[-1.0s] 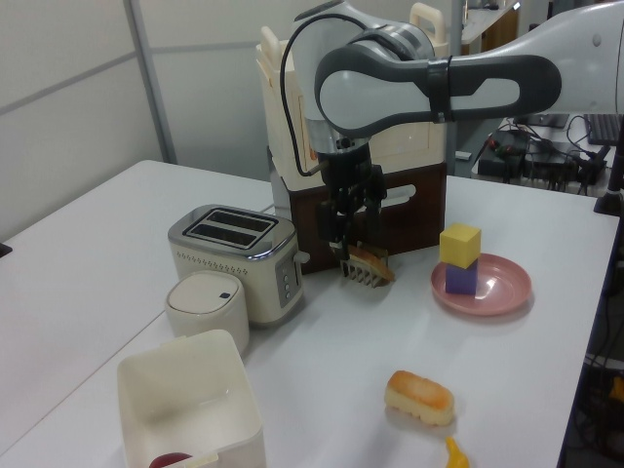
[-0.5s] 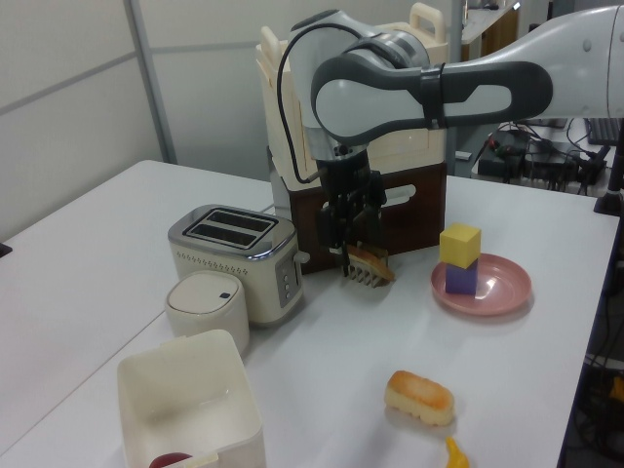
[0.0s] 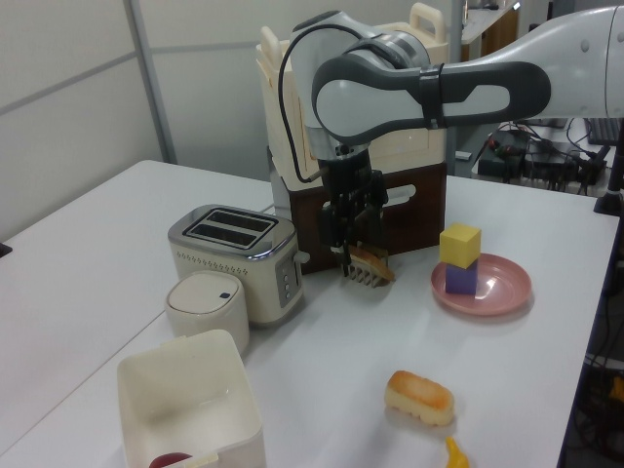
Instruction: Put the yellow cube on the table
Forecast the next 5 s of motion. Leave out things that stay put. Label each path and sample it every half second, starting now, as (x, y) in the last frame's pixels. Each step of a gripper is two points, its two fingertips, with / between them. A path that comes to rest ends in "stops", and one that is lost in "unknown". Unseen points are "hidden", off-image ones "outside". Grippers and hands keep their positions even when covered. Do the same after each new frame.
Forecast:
yellow cube: (460, 245) (460, 245) (460, 245) (460, 245) (460, 245) (460, 245) (460, 245) (460, 245) (450, 236) (399, 263) (364, 325)
gripper: (376, 235)/(346, 263) (379, 232)/(349, 258) (385, 226)/(355, 252) (383, 227)/(357, 253) (383, 235)/(358, 263) (428, 189)/(403, 214) (467, 199)/(448, 222) (477, 221)/(461, 244) (481, 232)/(472, 245) (417, 250)/(408, 265) (382, 319)/(370, 339)

